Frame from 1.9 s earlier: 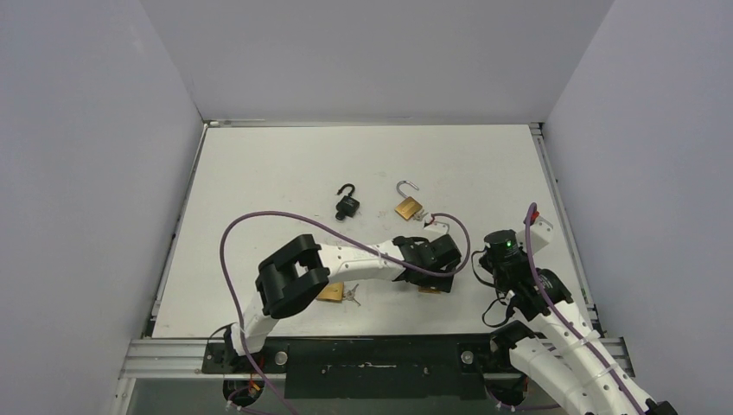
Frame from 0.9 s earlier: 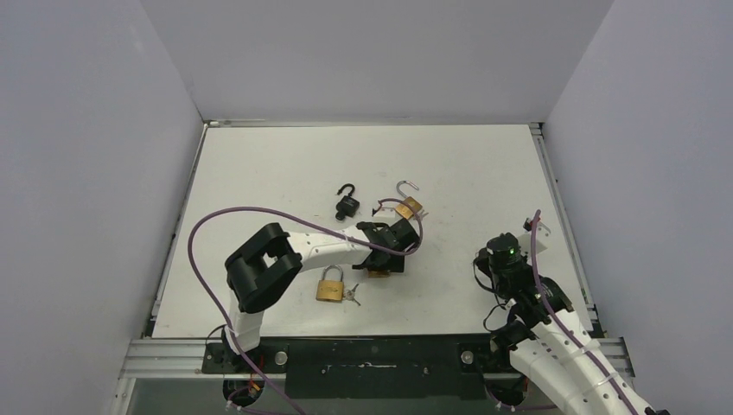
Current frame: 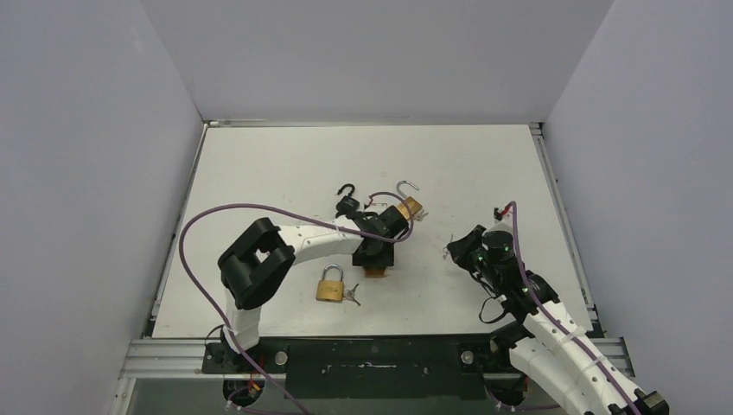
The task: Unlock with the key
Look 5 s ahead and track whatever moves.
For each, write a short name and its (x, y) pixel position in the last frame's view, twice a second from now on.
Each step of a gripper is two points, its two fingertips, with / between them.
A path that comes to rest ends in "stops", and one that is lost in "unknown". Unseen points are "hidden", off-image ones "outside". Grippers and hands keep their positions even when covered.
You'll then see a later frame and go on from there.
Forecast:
long-shackle brass padlock: (374, 263) (359, 218) (361, 218) (362, 216) (361, 216) (359, 215) (357, 214) (363, 212) (361, 210) (367, 195) (365, 192)
small silver keys on ring: (447, 250) (388, 262) (376, 249) (376, 248) (375, 247) (373, 245) (369, 242) (374, 235) (371, 234) (372, 223) (364, 226)
robot's left gripper: (365, 263)/(383, 264) (356, 225)/(371, 215) (359, 227)/(372, 215) (360, 226)/(373, 214) (360, 225)/(373, 213) (358, 223)/(371, 211) (353, 223)/(366, 212) (362, 222)/(374, 211) (361, 223)/(372, 210) (367, 203)/(374, 191) (360, 196)/(372, 194)
robot's right gripper: (449, 245)/(451, 247) (389, 256)/(391, 255) (376, 244)/(377, 243) (377, 243)/(379, 242) (375, 240)/(377, 239) (375, 238)/(377, 238) (367, 237)/(369, 237) (375, 228)/(377, 228) (373, 227)/(375, 228) (375, 212)/(375, 214) (389, 187)/(406, 192)

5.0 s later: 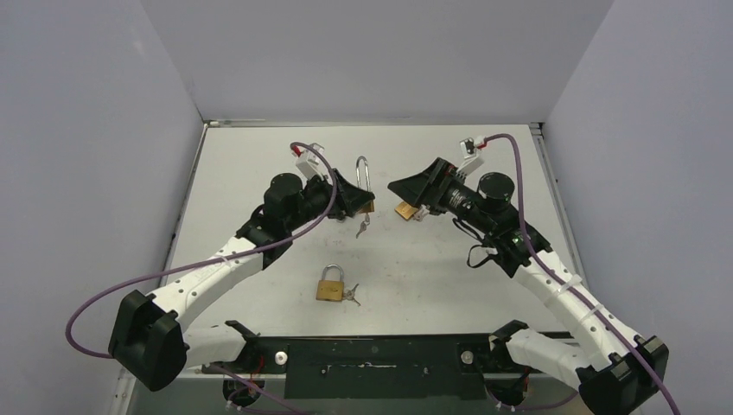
long-shackle brass padlock: (364, 191) (371, 205) (376, 211) (413, 226) (443, 258) (448, 262) (446, 250) stops
small silver keys on ring: (363, 226) (363, 232) (366, 242) (407, 256) (431, 284) (431, 287) (428, 274) (429, 270) (431, 267) (431, 267) hidden
robot's left gripper: (360, 195)/(372, 194) (365, 202)/(376, 209) (362, 200)/(381, 214) (356, 206)/(376, 217) (344, 224)/(368, 228) (340, 228)/(365, 230) (340, 231)/(365, 231) (328, 225)/(357, 225) (290, 227)/(322, 221) (269, 222)/(302, 212) (250, 229)/(283, 217)
robot's right gripper: (389, 185)/(407, 189) (370, 178)/(385, 180) (372, 185)/(374, 186) (405, 193)/(407, 193) (451, 232)/(454, 233) (451, 234)/(453, 236) (446, 224)/(448, 225) (451, 206)/(470, 217) (384, 234)/(403, 232) (346, 289)/(354, 282) (337, 298)/(343, 286)

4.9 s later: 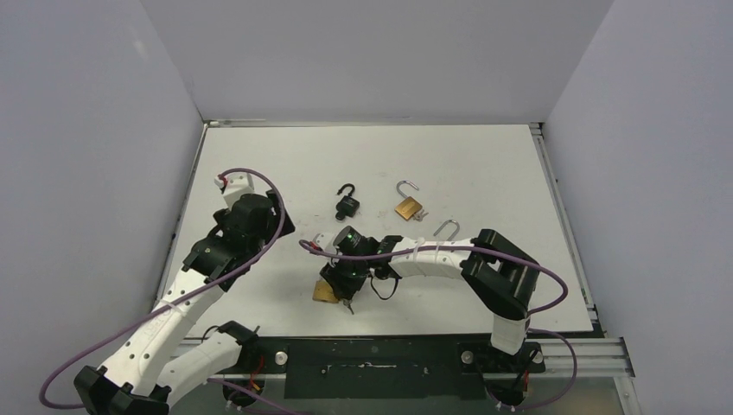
silver keys on ring: (347, 301) (348, 305) (349, 304) (358, 289) (359, 257) (357, 239) (360, 238) (365, 236) (362, 209) stops
robot's left gripper: (250, 229)/(284, 217) (249, 230)/(283, 217) (250, 230)/(282, 216) (260, 232)/(292, 215) (315, 233)/(337, 231) (358, 225)/(359, 238) (366, 236)/(365, 249) (369, 232)/(369, 234) (371, 210)/(371, 211) stops
robot's right gripper: (336, 296)/(342, 285) (339, 305)/(345, 292) (345, 296)/(347, 294) (359, 292)/(361, 290) (360, 255)/(361, 253) (355, 230)/(356, 228) (358, 227)/(359, 225) (357, 225)/(369, 215) (367, 224)/(372, 219) (367, 216)/(370, 213) (371, 211)/(374, 208)

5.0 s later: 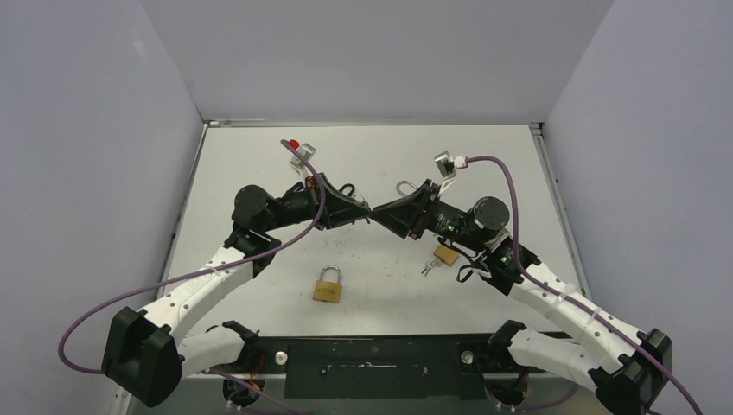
silver keys on ring: (363, 209) (363, 209) (365, 218) (370, 235) (383, 259) (387, 267) (387, 265) (389, 250) (380, 216) stops
robot's left gripper: (370, 209)/(370, 210) (369, 209)/(369, 209) (362, 202)/(364, 208) (344, 202)/(355, 219) (379, 247)/(384, 274) (392, 249)/(394, 266) (397, 255)/(398, 257) (396, 236)/(397, 238) (384, 203)/(384, 203) (382, 200)/(383, 199) (382, 200)/(382, 197)
robot's right gripper: (370, 212)/(373, 208) (369, 214)/(370, 213) (369, 215)/(370, 215) (370, 229)/(371, 230) (391, 261)/(393, 264) (392, 265)/(394, 267) (385, 242)/(399, 265) (396, 208)/(409, 217) (371, 229)/(382, 218) (374, 211)/(378, 209) (375, 212)/(377, 211)

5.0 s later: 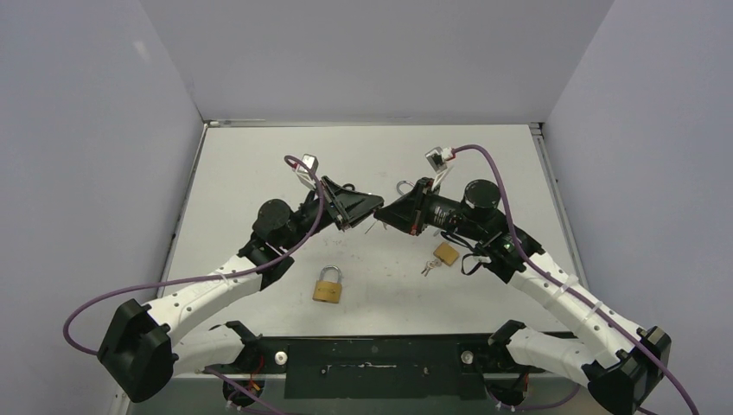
wide brass padlock: (328, 287) (328, 287) (328, 287) (328, 287) (328, 287) (328, 287) (328, 287) (328, 287) (329, 286) (332, 278) (330, 255)
silver keys on ring: (376, 220) (377, 221) (377, 225) (378, 223) (375, 216) (376, 225) (381, 238) (385, 249) (388, 249) (387, 251) (379, 260)
robot's left gripper: (382, 200)/(382, 197) (378, 196)/(378, 195) (378, 197)/(378, 197) (378, 196)/(378, 196) (378, 195)/(378, 195) (339, 197)/(355, 196) (301, 250)/(334, 247) (307, 288)/(339, 289) (318, 285)/(342, 287) (321, 285)/(346, 286) (321, 252)/(342, 241)
robot's right gripper: (375, 212)/(377, 211) (376, 217)/(377, 217) (378, 212)/(387, 205) (378, 209)/(381, 207) (377, 208)/(378, 207) (381, 218)/(382, 217) (385, 235)/(386, 234) (387, 244)/(388, 244) (389, 244)/(391, 244) (393, 242)/(395, 242) (377, 261)/(379, 260)

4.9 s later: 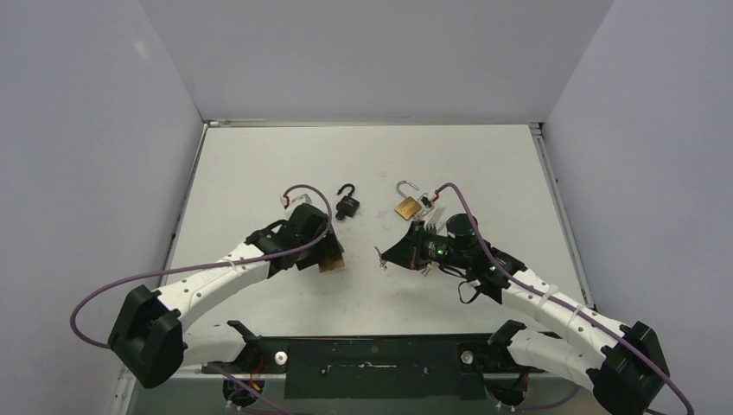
wide brass padlock: (329, 257) (339, 239) (341, 240) (341, 238) (340, 236) (340, 230) (341, 221) (343, 219) (345, 219) (353, 222) (354, 222)
silver keys on ring: (381, 259) (361, 266) (359, 265) (357, 261) (353, 254) (352, 247) (351, 238) (354, 239) (353, 243) (366, 243) (372, 245)
robot's left gripper: (319, 259)/(341, 250) (336, 244)/(349, 226) (339, 247)/(351, 228) (338, 245)/(349, 226) (337, 244)/(348, 224) (337, 242)/(347, 222) (340, 226)/(345, 205) (339, 225)/(346, 207) (339, 227)/(348, 209) (326, 214)/(337, 193) (336, 212)/(342, 209)
robot's right gripper: (382, 256)/(384, 255) (361, 261)/(363, 261) (358, 259)/(360, 258) (356, 254)/(358, 254) (353, 248)/(355, 247) (351, 242)/(353, 242) (352, 227)/(353, 229) (349, 219)/(366, 222) (342, 225)/(355, 223) (358, 226)/(363, 226) (358, 222)/(361, 223)

